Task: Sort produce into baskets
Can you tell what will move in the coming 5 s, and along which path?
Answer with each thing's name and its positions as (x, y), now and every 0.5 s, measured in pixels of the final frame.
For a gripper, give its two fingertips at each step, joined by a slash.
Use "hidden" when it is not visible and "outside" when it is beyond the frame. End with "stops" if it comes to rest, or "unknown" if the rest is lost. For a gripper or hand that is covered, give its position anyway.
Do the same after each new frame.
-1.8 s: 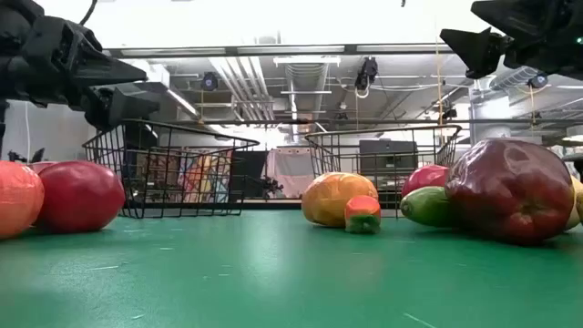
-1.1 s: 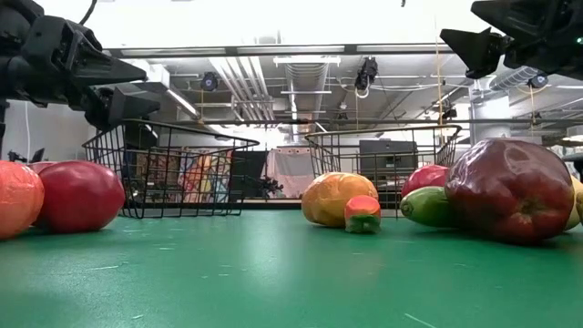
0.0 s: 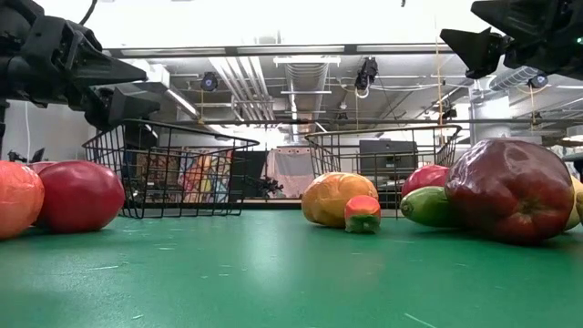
left gripper: (148, 76)/(160, 107) (144, 51)/(161, 92) (141, 27)/(161, 78) (139, 12)/(161, 67) (112, 2)/(134, 13) (116, 0)/(142, 0) (137, 0)/(164, 0) (151, 0)/(175, 8) (163, 0)/(183, 17) (175, 0)/(191, 27) (188, 0)/(204, 35)
right gripper: (471, 8)/(440, 34) (471, 5)/(440, 36) (472, 1)/(439, 39) (468, 0)/(436, 43) (436, 0)/(410, 9) (422, 0)/(412, 36) (405, 2)/(410, 47) (420, 16)/(434, 40) (443, 33)/(464, 30) (467, 49)/(495, 20) (473, 99)/(510, 81)

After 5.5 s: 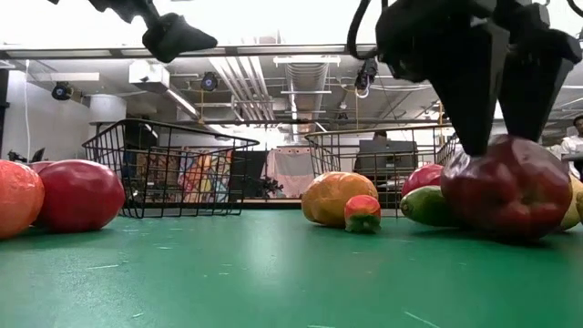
dark red apple: (507, 189) (493, 188) (477, 189) (470, 184) (412, 85) (369, 89) (370, 143) (375, 181) (378, 192) stops
left gripper: (200, 0)/(218, 43) (201, 0)/(218, 37) (201, 0)/(218, 36) (201, 0)/(218, 36) (202, 0)/(219, 36) (204, 0)/(221, 34) (209, 0)/(229, 37) (209, 0)/(234, 54) (205, 4)/(234, 73) (204, 31)/(237, 94) (211, 14)/(233, 72)
right gripper: (475, 157)/(521, 159) (461, 166)/(502, 164) (440, 173)/(486, 167) (435, 167)/(477, 162) (389, 64)/(432, 72) (356, 79)/(387, 79) (357, 139)/(380, 134) (359, 165)/(383, 159) (356, 126)/(381, 127) (349, 41)/(373, 66) (357, 66)/(397, 100)

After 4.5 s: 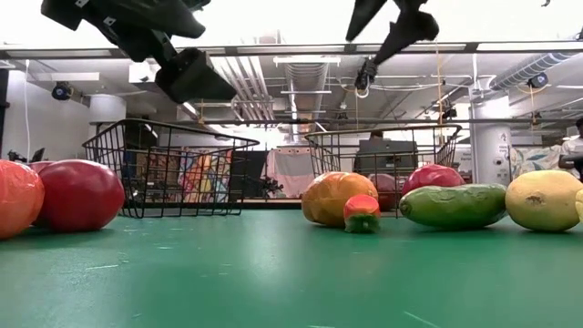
small strawberry with green top: (363, 214) (363, 214) (363, 214) (363, 214) (363, 214) (362, 213) (362, 213) (365, 188) (370, 171) (382, 183) (394, 195)
left gripper: (204, 31)/(237, 94) (211, 14)/(233, 72) (191, 0)/(217, 52) (181, 0)/(206, 44) (177, 0)/(202, 49) (177, 0)/(202, 49) (177, 0)/(202, 49) (177, 0)/(202, 49) (166, 2)/(196, 53) (112, 15)/(165, 72) (58, 27)/(134, 91)
right gripper: (349, 41)/(373, 66) (357, 66)/(397, 100) (353, 159)/(403, 172) (332, 189)/(393, 197) (314, 190)/(375, 197) (324, 208)/(383, 211) (339, 220)/(378, 218) (343, 195)/(377, 190) (349, 173)/(376, 166) (358, 165)/(381, 159) (368, 156)/(386, 151)

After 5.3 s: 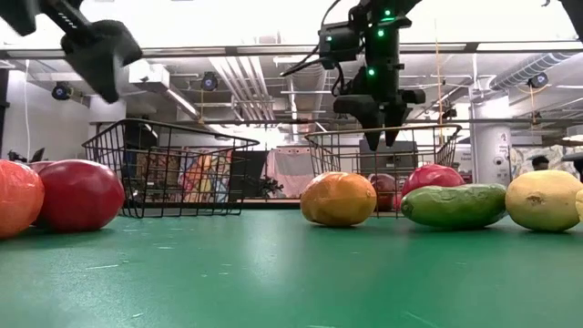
small orange pumpkin: (0, 200) (0, 200) (0, 200) (0, 200) (0, 200) (0, 200) (4, 196) (5, 194) (7, 170) (56, 67) (164, 58)
red tomato: (78, 197) (78, 197) (78, 197) (78, 197) (78, 197) (78, 197) (97, 196) (111, 195) stops
left gripper: (25, 35)/(115, 102) (0, 60)/(25, 108) (0, 87)/(7, 119) (0, 107)/(11, 131) (0, 121)/(13, 142) (0, 132)/(16, 150) (0, 162)/(28, 172) (0, 187)/(36, 190) (0, 164)/(31, 168) (31, 58)/(77, 66) (161, 54)/(167, 55)
right gripper: (373, 151)/(389, 147) (360, 118)/(382, 119) (349, 93)/(373, 99) (345, 87)/(370, 94) (344, 86)/(369, 94) (343, 86)/(369, 94) stops

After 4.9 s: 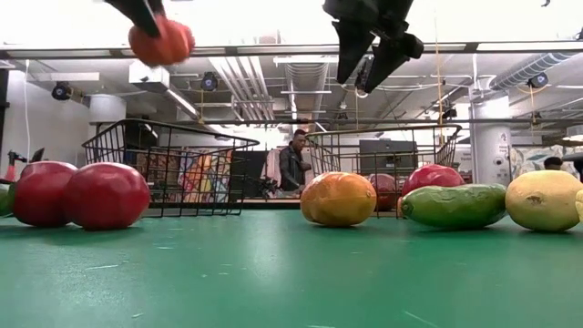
small orange pumpkin: (161, 41) (177, 126) (165, 159) (162, 178) (171, 190) (174, 195) stops
left gripper: (156, 37)/(165, 38) (180, 120)/(173, 123) (172, 155)/(163, 155) (168, 173)/(159, 171) (168, 157)/(157, 159) (168, 107)/(165, 97) (152, 31)/(162, 47) (138, 0)/(155, 41) stops
right gripper: (341, 84)/(366, 93) (334, 81)/(360, 92) (334, 81)/(360, 92) (334, 81)/(360, 92) (334, 81)/(360, 92) (321, 67)/(348, 83) (302, 32)/(332, 65) (298, 46)/(334, 77) (303, 98)/(344, 111) (310, 150)/(352, 148) (316, 198)/(355, 182)

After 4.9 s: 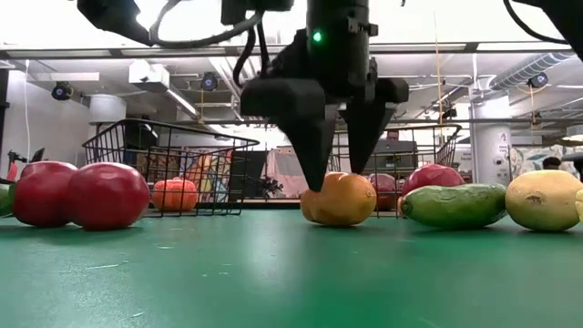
orange-brown potato: (338, 200) (314, 200) (311, 200) (252, 111) (213, 57) (203, 54) (193, 52) (183, 73) (172, 131) (171, 149) (172, 155)
left gripper: (135, 0)/(154, 46) (137, 0)/(156, 43) (137, 0)/(157, 42) (162, 0)/(178, 20) (179, 6)/(190, 12) (182, 22)/(190, 23) (185, 38)/(190, 34) (183, 71)/(184, 64) (172, 130)/(170, 122) (172, 148)/(167, 139) (173, 153)/(165, 144)
right gripper: (316, 192)/(355, 179) (316, 219)/(355, 194) (312, 213)/(344, 194) (253, 123)/(292, 114) (221, 60)/(262, 59) (230, 37)/(265, 39) (240, 14)/(268, 19) (248, 0)/(272, 8) (254, 0)/(278, 10) (258, 0)/(282, 13) (261, 0)/(284, 17)

